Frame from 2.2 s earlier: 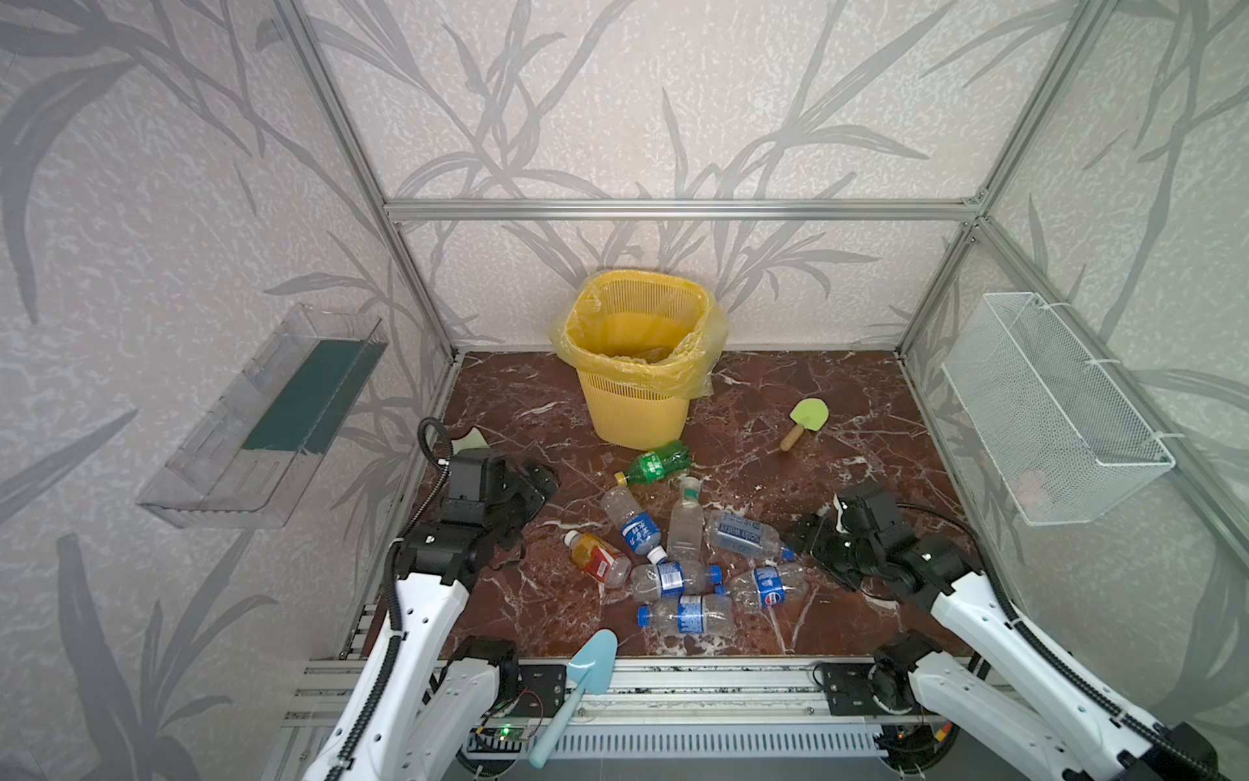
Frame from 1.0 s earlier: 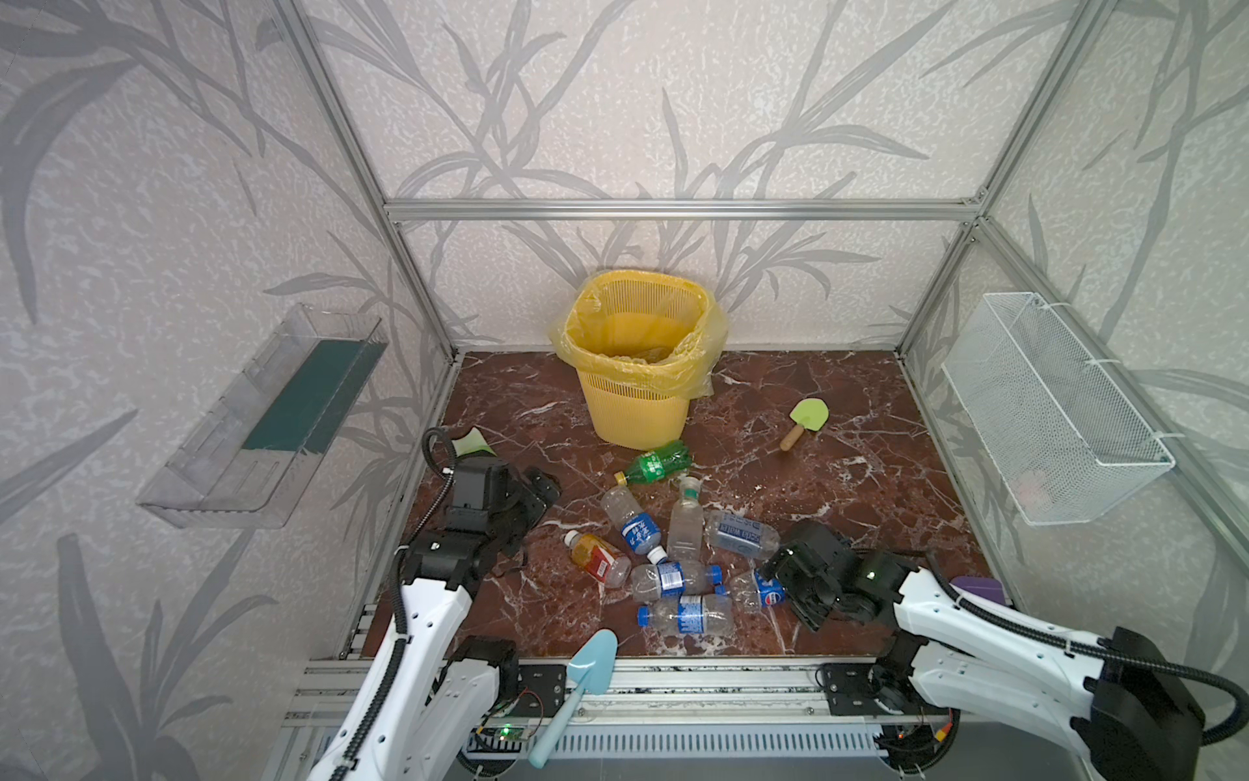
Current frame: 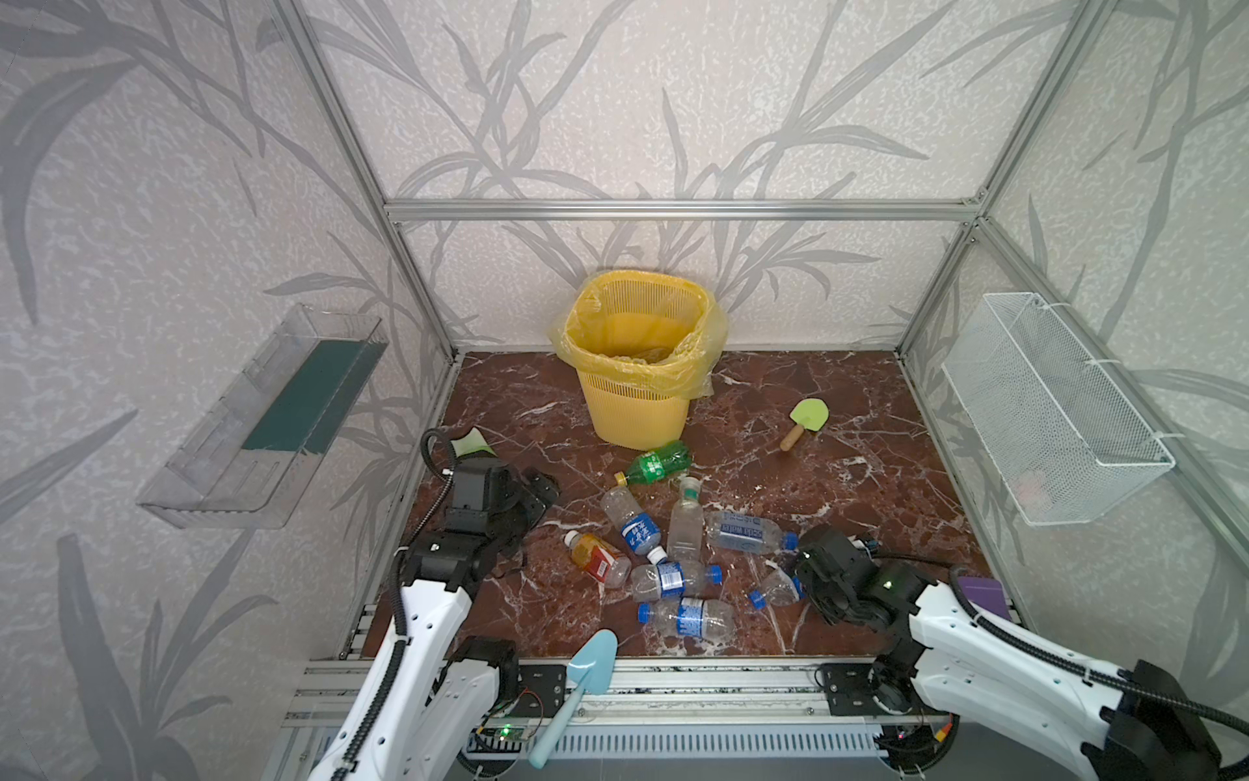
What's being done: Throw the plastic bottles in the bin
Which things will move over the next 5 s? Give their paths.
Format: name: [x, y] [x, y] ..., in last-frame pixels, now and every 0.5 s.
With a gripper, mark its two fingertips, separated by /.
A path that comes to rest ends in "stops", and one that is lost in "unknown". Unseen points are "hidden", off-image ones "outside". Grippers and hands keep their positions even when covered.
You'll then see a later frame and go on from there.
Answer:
water bottle with blue label and blue cap: [784, 584] [795, 588] [795, 587] [789, 573] [707, 338] [659, 317] [650, 344] stops
left gripper: [543, 473]/[558, 492] [543, 473]/[558, 492] [543, 473]/[558, 492] [543, 476]/[558, 494] [538, 457]/[557, 479] [535, 466]/[552, 487] [540, 482]/[556, 502] [555, 506]/[568, 525] [576, 522]/[583, 549] [591, 530]/[585, 569] [596, 539]/[584, 580]
right gripper: [786, 564]/[804, 596] [795, 567]/[813, 597] [796, 565]/[815, 595] [793, 551]/[814, 582] [734, 326]/[747, 365] [758, 362]/[771, 399] [779, 452]/[796, 487] [778, 481]/[798, 513] [778, 486]/[799, 516] stops

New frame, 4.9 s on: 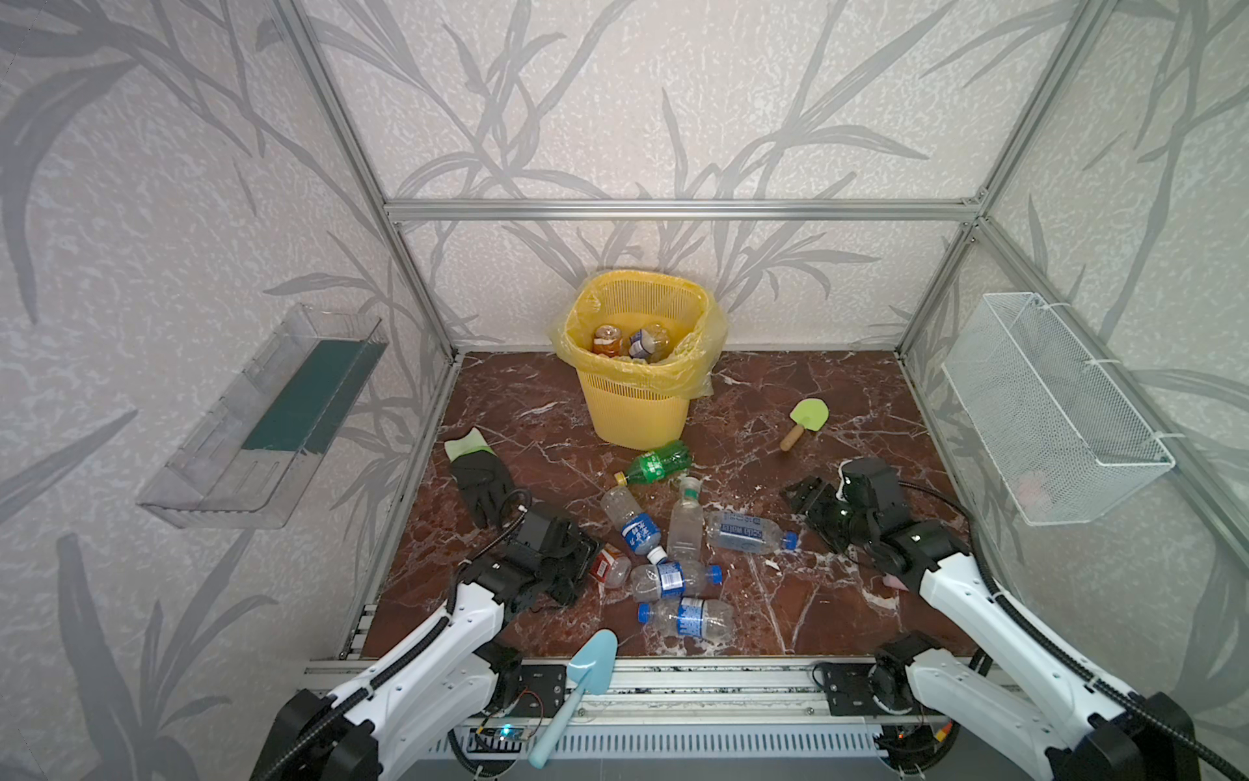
orange drink bottle with red label: [597, 556] [597, 556] [599, 560] [588, 567] [568, 562] [605, 426] [636, 326] hidden hidden hidden hidden
left gripper: [595, 539]/[584, 580] [597, 541]/[584, 580] [600, 542]/[585, 580] [592, 547]/[576, 585] [572, 544]/[557, 583] [566, 401]/[576, 432] [549, 353]/[576, 378] [531, 449]/[553, 471] [541, 469]/[559, 488] [548, 480]/[562, 498] [548, 482]/[564, 498]
right gripper: [784, 490]/[802, 519] [786, 492]/[802, 519] [786, 492]/[802, 519] [786, 492]/[802, 519] [785, 492]/[802, 519] [787, 484]/[805, 514] [787, 484]/[806, 514] [777, 496]/[792, 524] [759, 506]/[767, 536] [742, 510]/[747, 539] [732, 520]/[747, 551]

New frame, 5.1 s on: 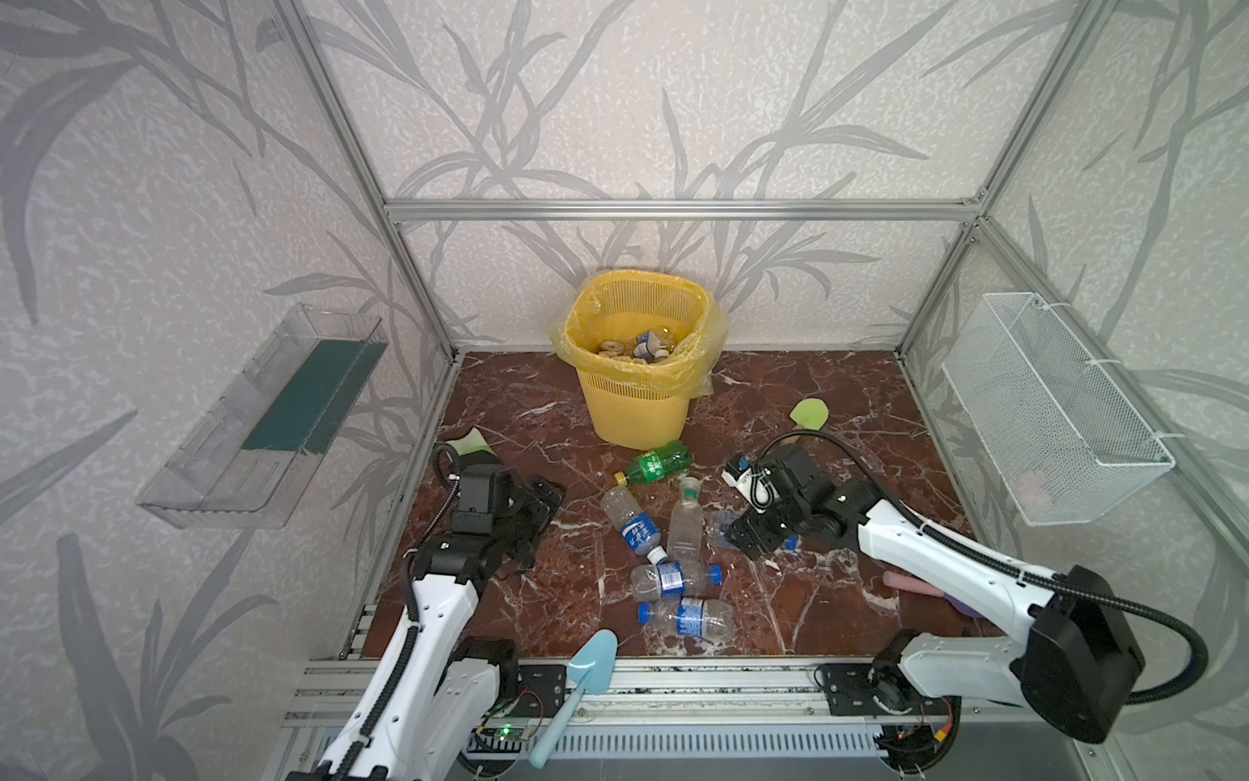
clear bluish bottle with blue cap: [751, 533] [751, 533] [751, 533] [770, 528] [787, 538] [795, 547] [799, 547] [803, 547] [789, 509] [714, 280] [651, 326]
left gripper: [548, 482]/[564, 498] [548, 482]/[564, 498] [548, 482]/[564, 498] [550, 482]/[566, 498] [550, 482]/[566, 498] [550, 482]/[566, 498] [550, 482]/[566, 498] [550, 482]/[566, 498] [550, 481]/[566, 496] [545, 458]/[564, 475] [546, 467]/[564, 483]
right gripper: [730, 523]/[747, 555] [724, 521]/[746, 551] [718, 512]/[740, 541] [758, 503]/[767, 534] [783, 509]/[785, 543] [791, 514]/[791, 549] [795, 511]/[796, 547] [800, 507]/[803, 542] [793, 486]/[812, 514] [743, 275]/[757, 308] [768, 414]/[785, 447]

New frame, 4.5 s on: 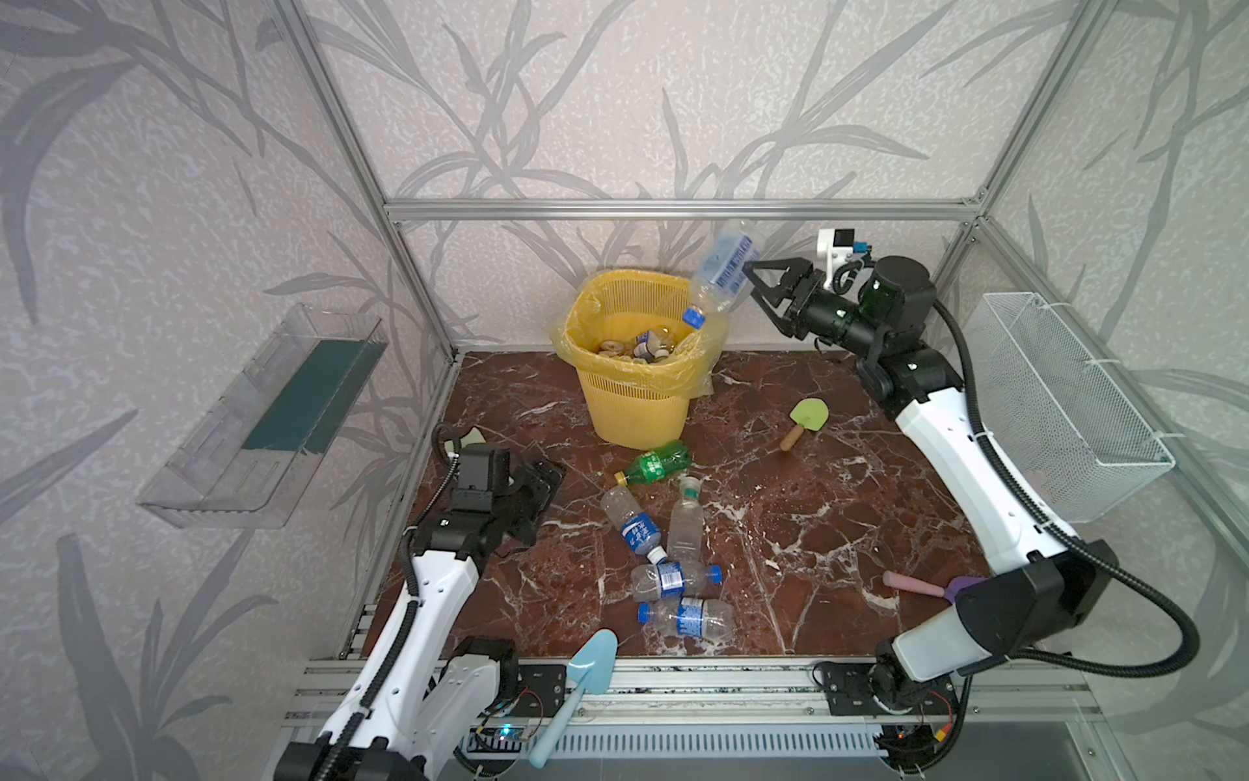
clear bluish bottle with blue cap: [718, 277] [655, 323] [630, 342] stops
bottle with blue label and white cap: [634, 523] [634, 523] [634, 523] [634, 523] [634, 523] [634, 523] [634, 523] [633, 525] [619, 527] [580, 543] [570, 584]
left gripper: [544, 457]/[564, 474] [546, 467]/[564, 483] [549, 474]/[566, 490] [569, 479]/[585, 496] [603, 485]/[616, 507] [629, 491]/[624, 524] [638, 498]/[621, 531] [639, 506]/[616, 535] [623, 509]/[601, 538] [582, 523]/[562, 556] [576, 564]/[550, 596]
right gripper: [742, 266]/[755, 299] [767, 405]/[783, 438] [765, 475]/[787, 506] [756, 488]/[782, 517] stops

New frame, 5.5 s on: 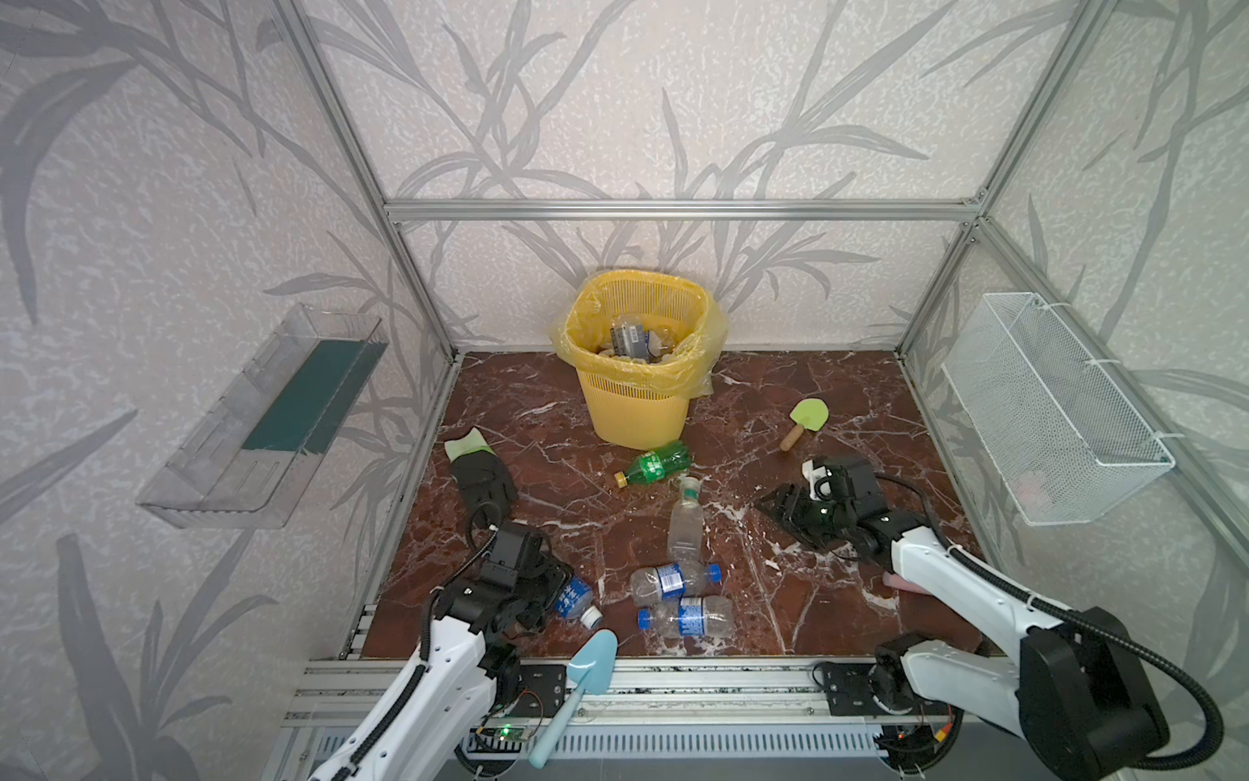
bottle with blue label and white cap: [566, 592] [572, 544] [610, 374] [636, 291] [639, 321] [642, 351] stops
clear bottle with green neck band: [685, 521] [685, 521] [685, 521] [685, 521] [685, 521] [685, 521] [685, 521] [688, 521] [702, 521] [761, 526] [789, 535]
left gripper: [570, 572]/[548, 603] [574, 526]/[553, 557] [562, 359]/[575, 381] [552, 310]/[584, 326] [551, 393]/[576, 410] [550, 476]/[568, 494] [552, 480]/[570, 498] stops
right gripper: [757, 498]/[781, 523] [757, 498]/[781, 523] [762, 487]/[786, 515] [756, 488]/[777, 517] [742, 502]/[756, 529] [728, 515]/[734, 541] [689, 504]/[695, 529] [676, 497]/[678, 525] [690, 503]/[694, 535] [749, 508]/[750, 540] [780, 515]/[780, 547]

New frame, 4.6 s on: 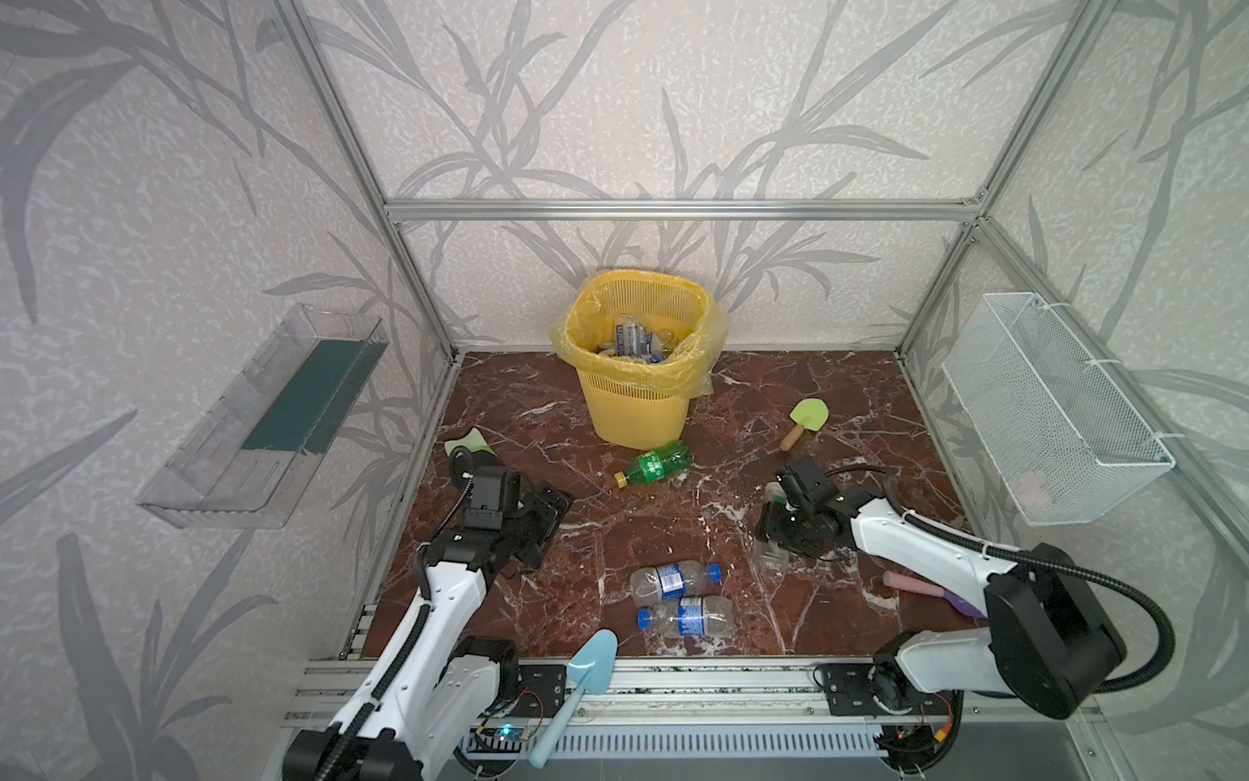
clear bottle with green neck band: [775, 527] [793, 537] [795, 514] [742, 387] [644, 275] [612, 338] stops
right gripper: [763, 510]/[763, 541] [784, 516]/[784, 549] [787, 501]/[799, 533] [762, 402]/[781, 435] [746, 351]/[761, 385] [765, 472]/[783, 502] [744, 504]/[755, 527] [701, 557]/[717, 586] [692, 602]/[707, 633] [688, 602]/[694, 633] [697, 591]/[698, 622]

